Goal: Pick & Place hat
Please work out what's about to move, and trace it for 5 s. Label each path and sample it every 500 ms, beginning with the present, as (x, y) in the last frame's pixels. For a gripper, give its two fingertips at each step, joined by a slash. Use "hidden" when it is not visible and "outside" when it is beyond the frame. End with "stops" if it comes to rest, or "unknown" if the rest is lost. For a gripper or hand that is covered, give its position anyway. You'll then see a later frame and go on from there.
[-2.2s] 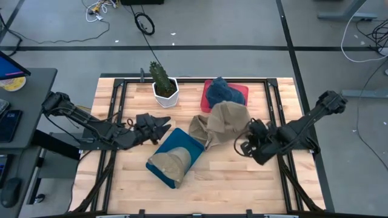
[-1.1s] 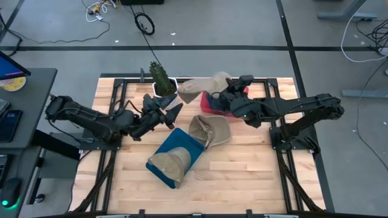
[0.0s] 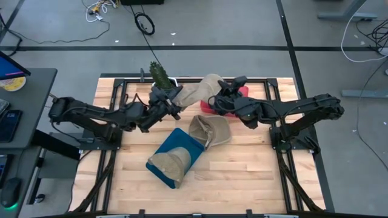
tan baseball cap: (197, 91) (198, 90) (194, 93) (191, 106) (186, 130) (175, 147) (171, 156) (171, 162) (172, 162) (172, 163) (169, 165)
robot's left gripper: (187, 94)/(183, 86) (188, 91)/(188, 90) (185, 88)/(185, 88) (187, 98)/(187, 98) (185, 121)/(185, 121) (179, 135)/(179, 135) (179, 145)/(179, 145) (180, 151)/(180, 151) (173, 153)/(173, 153) (174, 157)/(174, 156) (170, 159)/(171, 158)
robot's right gripper: (218, 82)/(219, 82) (218, 82)/(218, 81) (227, 79)/(233, 71) (249, 67)/(262, 59) (234, 86)/(241, 80) (227, 105)/(228, 104) (223, 109)/(223, 108) stops

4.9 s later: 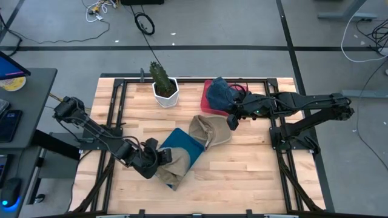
robot's left gripper: (171, 159)/(171, 159) (172, 157)/(172, 157) (174, 161)/(180, 160) (173, 161)/(179, 158) (166, 159)/(173, 156) (163, 147)/(168, 145) (164, 119)/(167, 117) (165, 112)/(168, 110) stops
robot's right gripper: (223, 109)/(223, 109) (224, 110)/(224, 109) (225, 113)/(229, 108) (228, 115)/(233, 108) (233, 126)/(238, 121) (228, 136)/(234, 134) (227, 138)/(232, 141) (228, 134)/(233, 139) (227, 135)/(231, 139) (226, 134)/(227, 136) (224, 129)/(224, 130)

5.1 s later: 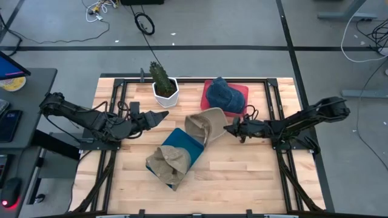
tan baseball cap: (207, 125) (210, 115) (212, 107) (215, 105) (214, 106) (212, 109) (211, 111) (209, 113) (208, 117) (201, 126) (196, 136)
robot's left gripper: (164, 113)/(168, 112) (165, 115)/(169, 114) (167, 114)/(171, 113) (173, 97)/(176, 103) (187, 98)/(191, 107) (190, 98)/(193, 108) (193, 103)/(195, 110) (195, 107)/(195, 107) (194, 111)/(195, 112) (192, 109)/(192, 110) (189, 117)/(190, 118)
robot's right gripper: (224, 128)/(224, 128) (225, 119)/(225, 119) (232, 109)/(232, 109) (237, 106)/(237, 106) (233, 108)/(233, 108) (233, 109)/(232, 109) (232, 110)/(231, 110) (230, 112)/(230, 112) (236, 115)/(229, 118) (238, 124)/(229, 128) (237, 121)/(228, 125)

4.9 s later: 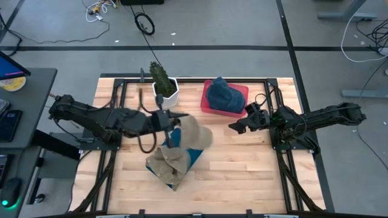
tan baseball cap: (195, 133) (194, 143) (183, 149) (174, 157) (176, 157) (173, 157) (171, 159) stops
robot's left gripper: (188, 115)/(188, 116) (194, 125)/(194, 126) (183, 124)/(184, 125) (184, 137)/(184, 137) (185, 138)/(185, 138) (179, 148)/(179, 149) (178, 160)/(178, 161) (178, 161)/(178, 162) (177, 155)/(178, 163) (174, 146)/(176, 159) (173, 127)/(176, 135)
robot's right gripper: (238, 121)/(228, 126) (236, 120)/(228, 125) (234, 121)/(227, 126) (234, 121)/(226, 126) (234, 122)/(226, 126) (234, 122)/(226, 126) (233, 123)/(226, 127) (232, 123)/(226, 127) (232, 124)/(226, 128) (232, 124)/(226, 127) (228, 128)/(225, 125)

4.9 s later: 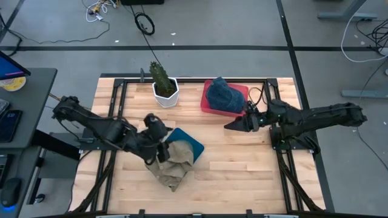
robot's left gripper: (172, 130)/(176, 139) (178, 127)/(179, 129) (199, 138)/(199, 138) (205, 132)/(205, 132) (187, 126)/(187, 126) (170, 123)/(170, 123) (157, 121)/(157, 121) (151, 119)/(151, 119) stops
robot's right gripper: (228, 128)/(224, 127) (236, 122)/(236, 121) (244, 122)/(244, 122) (247, 121)/(247, 121) (249, 119)/(249, 119) (249, 116)/(249, 116) stops

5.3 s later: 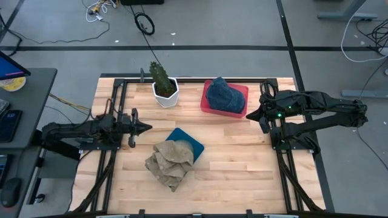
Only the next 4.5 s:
robot's right gripper: (246, 117)/(246, 117) (246, 117)/(246, 117) (246, 117)/(246, 117) (246, 117)/(246, 117) (246, 119)/(246, 118) (248, 114)/(248, 114) (260, 115)/(260, 115) (258, 121)/(258, 121) (256, 125)/(256, 125) (245, 132)/(245, 132)

